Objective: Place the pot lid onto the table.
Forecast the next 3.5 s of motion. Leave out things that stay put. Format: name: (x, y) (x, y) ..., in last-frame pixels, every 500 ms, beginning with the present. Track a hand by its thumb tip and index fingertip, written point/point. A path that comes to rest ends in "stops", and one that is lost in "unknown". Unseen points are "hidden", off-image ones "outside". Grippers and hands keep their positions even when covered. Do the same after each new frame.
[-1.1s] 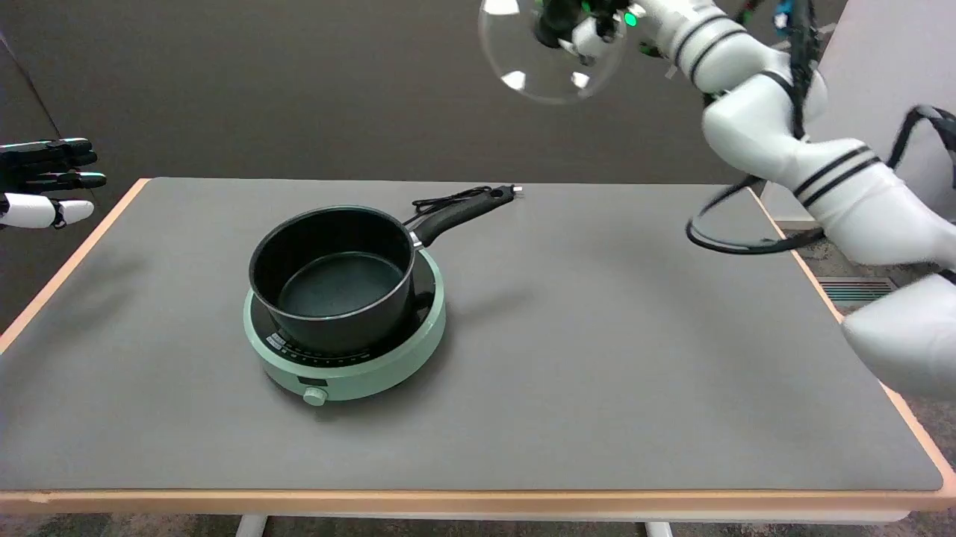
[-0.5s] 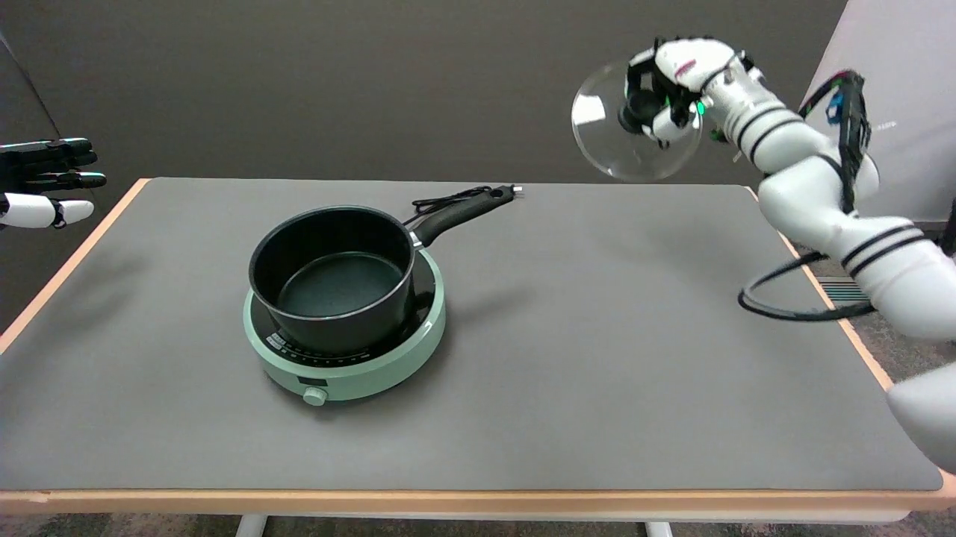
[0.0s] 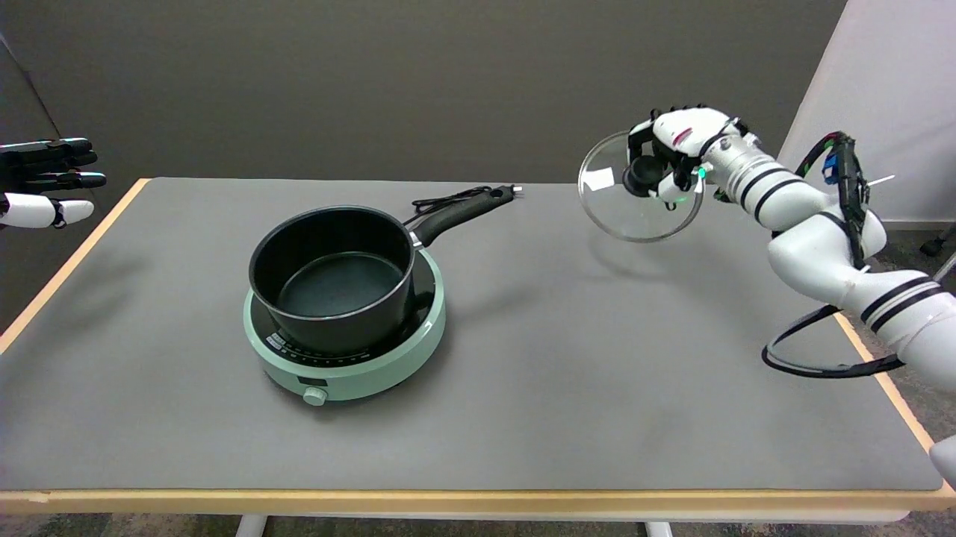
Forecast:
glass pot lid with black knob: (641, 186) (613, 224) (594, 234) (587, 252) (595, 270) (599, 273) (596, 268) (592, 262)
right robot hand: (654, 192)/(633, 180) (626, 227)/(605, 213) (609, 235)/(588, 220) (604, 250)/(581, 237) (610, 265)/(587, 251) (615, 265)/(593, 253) (609, 249)/(590, 211) (602, 231)/(588, 164)

